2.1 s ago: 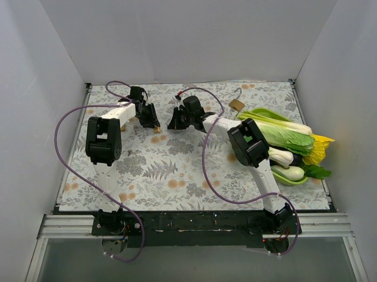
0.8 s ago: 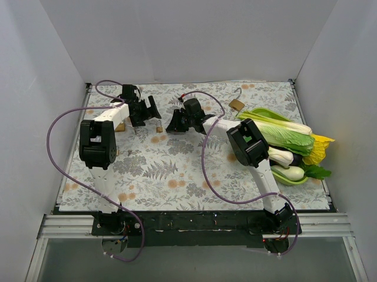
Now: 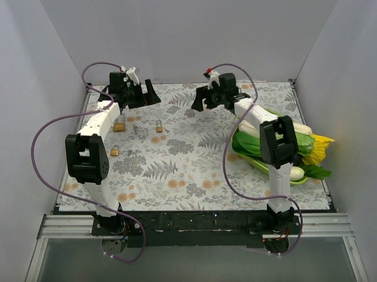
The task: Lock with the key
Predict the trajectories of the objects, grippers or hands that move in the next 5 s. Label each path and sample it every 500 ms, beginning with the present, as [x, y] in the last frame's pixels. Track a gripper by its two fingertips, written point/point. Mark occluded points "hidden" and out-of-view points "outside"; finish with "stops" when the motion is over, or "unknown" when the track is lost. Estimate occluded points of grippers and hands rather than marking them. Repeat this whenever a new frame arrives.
large brass padlock: hidden [237, 102] [237, 102] [232, 103] hidden hidden [225, 102] [224, 103] [222, 104] [221, 104] hidden
robot's left gripper: [145, 104]/[160, 100] [143, 100]/[159, 98] [139, 102]/[155, 98] [135, 102]/[152, 98] [133, 102]/[149, 98] [131, 101]/[148, 98] [131, 102]/[148, 98] [132, 103]/[149, 99] [132, 103]/[149, 99] [133, 103]/[149, 99] [128, 102]/[145, 98]
robot's right gripper: [192, 107]/[204, 103] [220, 94]/[236, 91] [230, 100]/[245, 100] [228, 102]/[239, 102] [210, 109]/[217, 106] [201, 124]/[209, 118] [217, 108]/[229, 100] [217, 110]/[228, 102] [218, 110]/[229, 100] [215, 107]/[226, 97] [216, 111]/[224, 103]

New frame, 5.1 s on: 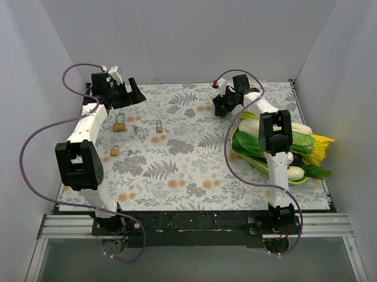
large brass padlock: hidden [205, 129] [201, 130] [200, 131] [199, 131] [198, 136] [189, 141] [185, 147] [186, 153] [186, 157] [186, 157]
silver key: hidden hidden hidden hidden hidden hidden [195, 152] [197, 155] [198, 160] stops
robot's left gripper: [129, 102]/[145, 98] [130, 104]/[146, 99] [130, 104]/[146, 99] [130, 104]/[146, 99] [130, 104]/[146, 99] [136, 109]/[149, 104] [154, 116]/[161, 114] [169, 132]/[167, 140] [176, 139]/[173, 150] [180, 149]/[178, 153] [181, 154]/[180, 156]
robot's right gripper: [216, 115]/[223, 107] [200, 136]/[206, 127] [203, 140]/[209, 129] [205, 142]/[209, 130] [202, 139]/[205, 130] [205, 145]/[205, 137] [197, 145]/[192, 136] [196, 151]/[189, 141] [196, 159]/[187, 150] stops

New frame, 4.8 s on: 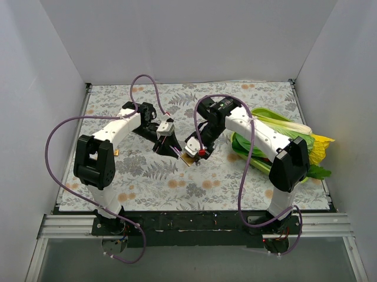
large brass padlock: [186, 157] [186, 157] [175, 143] [182, 129] [191, 123] [192, 120] [192, 120] [191, 122] [191, 127] stops
robot's left gripper: [181, 151]/[179, 157] [180, 153]/[180, 155] [175, 141]/[175, 143] [182, 123]/[182, 124] [191, 118]/[191, 119] [192, 115]/[192, 116] [192, 115]/[192, 116] [191, 113]/[191, 120] [178, 118]/[178, 127] [180, 128]/[180, 129] [181, 128]/[181, 130]
robot's right gripper: [195, 160]/[186, 152] [198, 160]/[186, 149] [209, 141]/[207, 123] [202, 132]/[206, 115] [194, 136]/[197, 120] [191, 131]/[193, 122] [190, 130]/[192, 122] [191, 131]/[192, 128] [194, 138]/[194, 135] stops

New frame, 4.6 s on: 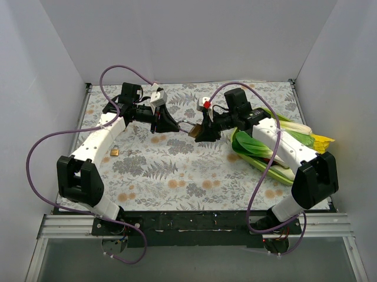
large brass padlock: [191, 129] [190, 129] [190, 130] [190, 129] [190, 128] [188, 129] [187, 130] [187, 130] [191, 119] [195, 108] [197, 102]
robot's left gripper: [180, 128]/[180, 130] [181, 128]/[181, 130] [183, 130]/[183, 132] [182, 131]/[182, 133] [183, 131]/[182, 132] [183, 134]/[183, 135] [184, 134]/[184, 135] [184, 135]/[184, 136] [182, 123]/[182, 127] [170, 104]/[178, 105] [181, 112]/[189, 100]
robot's right gripper: [194, 140]/[194, 136] [193, 140]/[193, 136] [192, 140]/[192, 137] [192, 140]/[192, 137] [191, 139]/[191, 135] [188, 141]/[189, 138] [186, 138]/[186, 136] [186, 140]/[187, 137] [187, 131]/[187, 127] [190, 114]/[191, 111] [195, 112]/[198, 110]

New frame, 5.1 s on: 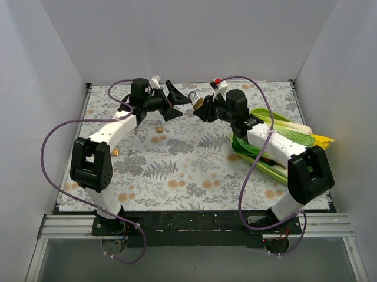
large brass padlock: [197, 102] [193, 102] [190, 102] [189, 103] [188, 105] [186, 107] [183, 111] [182, 113] [182, 114] stops
robot's left gripper: [183, 113]/[191, 100] [187, 107]/[193, 93] [188, 110]/[193, 95] [190, 109]/[194, 97] [190, 110]/[195, 98] [191, 110]/[196, 101] [187, 112]/[192, 103] [182, 114]/[187, 104] stops
robot's right gripper: [194, 111]/[197, 110] [190, 113]/[193, 113] [187, 110]/[190, 109] [185, 112]/[188, 111] [185, 113]/[188, 112] [185, 114]/[188, 113] [182, 113]/[191, 109] [191, 117]/[195, 114] [190, 124]/[193, 122] [188, 120]/[189, 119] [186, 122]/[187, 121]

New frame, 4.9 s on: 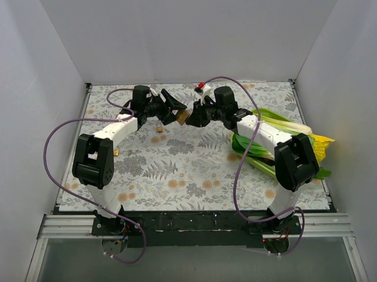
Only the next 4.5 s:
large brass padlock: [181, 116] [173, 114] [165, 111] [150, 133] [150, 143] [153, 151] [155, 149] stops
silver key: hidden hidden hidden [166, 143] [167, 148] [167, 153] [166, 152] [166, 152] hidden hidden
robot's left gripper: [180, 117]/[186, 107] [180, 117]/[186, 107] [165, 107]/[172, 97] [145, 133]/[157, 130] [144, 148]/[156, 145] [149, 151]/[161, 149] [151, 148]/[163, 146] [150, 148]/[163, 147] [149, 149]/[164, 148] [148, 150]/[166, 148]
robot's right gripper: [186, 122]/[188, 121] [187, 123]/[187, 123] [188, 132]/[188, 132] [170, 141]/[170, 141] [164, 151]/[164, 151] [169, 153]/[169, 153] stops

